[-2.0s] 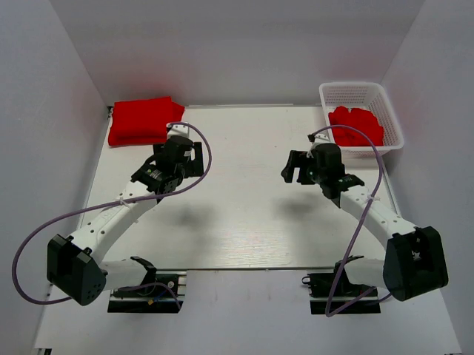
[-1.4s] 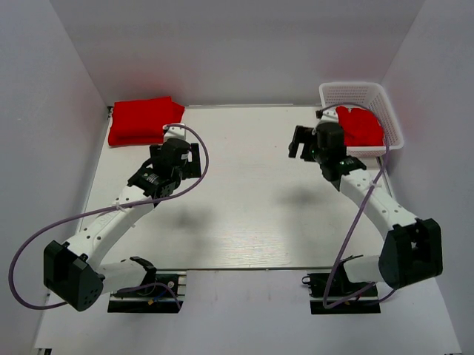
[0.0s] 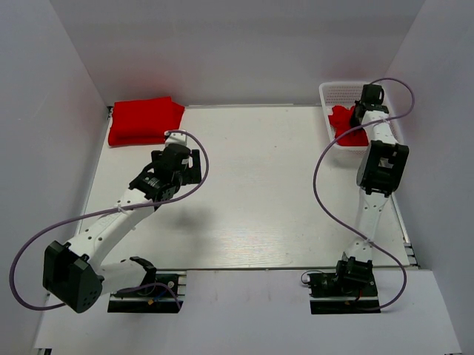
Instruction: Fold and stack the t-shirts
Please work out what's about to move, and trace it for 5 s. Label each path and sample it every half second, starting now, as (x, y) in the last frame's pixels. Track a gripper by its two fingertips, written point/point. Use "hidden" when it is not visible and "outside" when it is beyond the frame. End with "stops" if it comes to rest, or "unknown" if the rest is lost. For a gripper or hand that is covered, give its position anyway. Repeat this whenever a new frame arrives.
red t-shirt: (355, 127) (316, 139) (276, 151) (259, 179) (264, 192) (264, 192) (263, 192) (262, 192) (259, 192) (259, 190) (267, 169)
robot's left gripper: (169, 171)/(195, 171) (168, 170)/(194, 170) (169, 170)/(194, 169) (168, 176)/(193, 174) (197, 186)/(219, 191) (228, 186)/(245, 196) (241, 194)/(241, 194) (243, 180)/(243, 180) (240, 176)/(240, 176) (236, 176)/(236, 176) (205, 134)/(205, 134)
robot's right gripper: (356, 126)/(357, 126) (372, 69)/(374, 69) (298, 78)/(299, 77) (263, 180)/(276, 176) (286, 161)/(308, 159) (303, 181)/(327, 184) (299, 193)/(321, 196) (288, 202)/(302, 203) (281, 209)/(292, 211) (280, 209)/(280, 209) (317, 157)/(317, 157)

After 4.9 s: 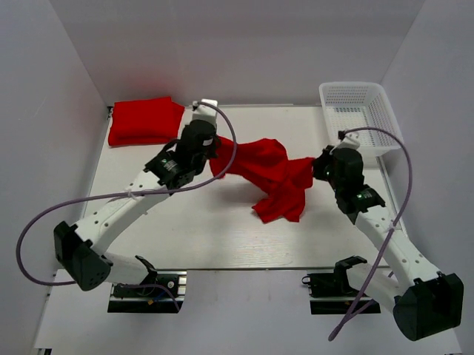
red t-shirt: (268, 174) (254, 125) (259, 144) (269, 186) (253, 185) (245, 179) stops
robot's left gripper: (208, 138)/(208, 138) (143, 106)/(143, 106) (99, 104)/(99, 104) (156, 135)/(156, 135) (170, 157)/(170, 157) (167, 140)/(173, 139) (156, 135)/(179, 131) (154, 171)/(178, 165) (158, 184)/(180, 178) (167, 201)/(184, 196) (174, 196)/(176, 196)
robot's right gripper: (314, 161)/(314, 161) (375, 109)/(375, 109) (439, 88)/(439, 88) (349, 116)/(349, 116) (310, 138)/(310, 138) (306, 130)/(309, 131) (298, 123)/(320, 124) (307, 156)/(330, 160) (308, 156)/(332, 161) (309, 161)/(332, 166) (310, 163)/(333, 169)

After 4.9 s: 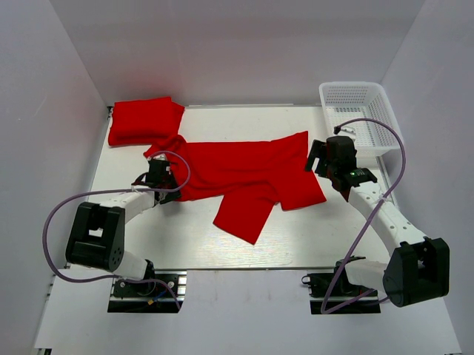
red t-shirt: (244, 177) (244, 177) (244, 177) (244, 177) (243, 177) (243, 176) (247, 163) (256, 149) (264, 167) (283, 198) (255, 222)
robot's left gripper: (172, 198)/(179, 195) (172, 197)/(172, 197) (170, 193)/(170, 193) (170, 193)/(170, 193) (169, 193)/(169, 193) (170, 185)/(170, 185) (158, 126)/(158, 126) (127, 77)/(127, 77) (63, 86)/(63, 86) (116, 89)/(116, 89) (179, 145)/(179, 145)
robot's right gripper: (310, 163)/(333, 168) (309, 171)/(332, 178) (314, 188)/(333, 196) (318, 191)/(330, 196) (321, 194)/(321, 194) (317, 177)/(317, 177) (337, 121)/(337, 121) (423, 50)/(423, 50) outside outside (315, 123)/(315, 123)

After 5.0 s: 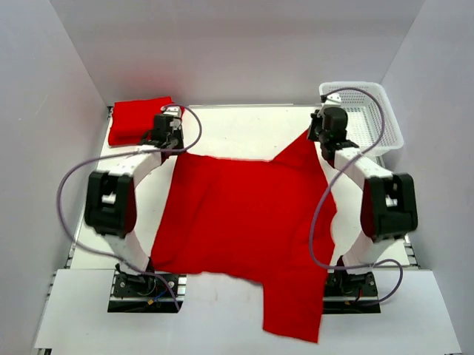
red t-shirt: (252, 224) (249, 208) (248, 204) (247, 210) (246, 213) (246, 214) (246, 214) (248, 209) (254, 191) stops
robot's left gripper: (181, 147)/(181, 147) (180, 135)/(180, 135) (174, 140)/(174, 140) (167, 146)/(167, 146) (164, 159)/(164, 159) (146, 165)/(168, 161) (165, 155)/(185, 151) (173, 161)/(192, 157) (173, 154)/(191, 149) (151, 162)/(173, 156) (153, 212)/(169, 204)
robot's right gripper: (311, 127)/(311, 127) (305, 113)/(305, 113) (313, 135)/(313, 135) (319, 162)/(319, 162) (316, 196)/(316, 196) (304, 200)/(325, 210) (293, 180)/(312, 186) (288, 170)/(307, 175) (290, 149)/(309, 153) (295, 148)/(317, 150) (304, 184)/(327, 188)

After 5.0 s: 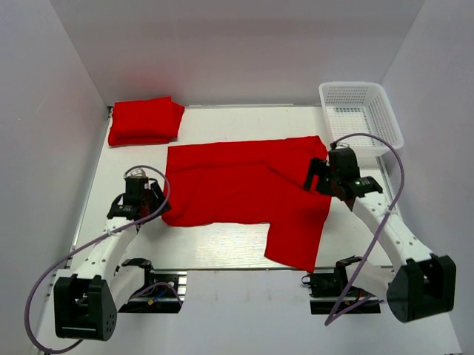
red t-shirt: (254, 190) (254, 190) (254, 190) (254, 190) (254, 190) (252, 188) (249, 183) (248, 177) (247, 171) stops
robot's left gripper: (154, 213)/(169, 205) (166, 220)/(168, 219) (166, 218)/(166, 218) (164, 220)/(164, 220) (164, 220)/(164, 220) (164, 213)/(164, 213) (166, 199)/(166, 199) (165, 183)/(165, 183) (163, 169)/(163, 169) (162, 160)/(162, 160) (170, 166)/(172, 165)
robot's right gripper: (305, 184)/(328, 189) (304, 206)/(326, 211) (299, 229)/(322, 234) (290, 249)/(313, 255) (292, 262)/(309, 265) (294, 247)/(294, 247) (295, 211)/(295, 211) (299, 181)/(299, 181) (304, 157)/(304, 157) (305, 148)/(305, 148) (303, 149)/(303, 149)

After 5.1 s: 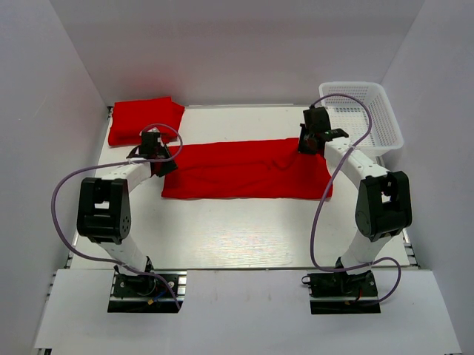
robot's left gripper: (171, 170)/(177, 167) (180, 176)/(187, 174) (182, 175)/(182, 175) (174, 167)/(174, 167) (171, 175)/(176, 174) (174, 175)/(174, 175) (168, 169)/(168, 169) (167, 166)/(167, 166) (160, 168)/(180, 161) (160, 151)/(181, 143) (174, 172)/(194, 166)
robot's right gripper: (303, 150)/(303, 150) (303, 151)/(303, 151) (304, 151)/(304, 151) (305, 151)/(305, 151) (306, 151)/(306, 151) (306, 151)/(306, 151) (307, 151)/(307, 151) (309, 143)/(309, 143) (293, 138)/(313, 141) (286, 152)/(306, 154) (274, 160)/(292, 162)

